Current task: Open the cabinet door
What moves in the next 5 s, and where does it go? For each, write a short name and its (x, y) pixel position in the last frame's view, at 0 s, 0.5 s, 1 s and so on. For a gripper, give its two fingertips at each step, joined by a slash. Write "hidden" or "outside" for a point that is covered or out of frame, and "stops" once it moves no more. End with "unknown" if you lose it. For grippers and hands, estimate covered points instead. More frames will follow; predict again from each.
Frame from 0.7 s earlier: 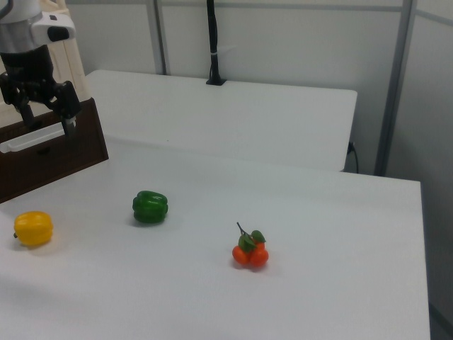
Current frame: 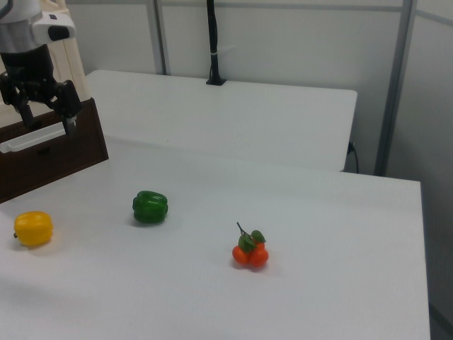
gripper: (71, 134)/(33, 126) (60, 125)/(12, 126) (22, 109)/outside (1, 90)/outside outside outside outside outside outside outside outside

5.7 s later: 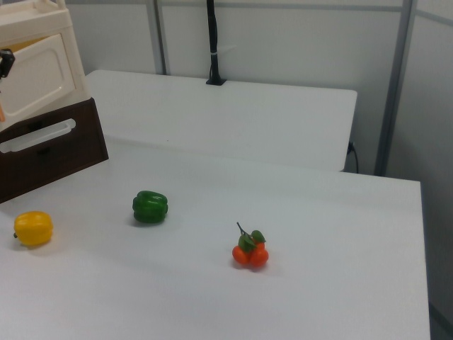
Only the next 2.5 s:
cream cabinet door: (33, 79) (48, 81) (64, 79) (79, 77) (91, 75) (91, 75)
gripper: outside (36, 97)/(33, 97) (80, 90)/(80, 90) (108, 82)/(108, 82) (136, 81)/(121, 86) (115, 104)/(75, 103)

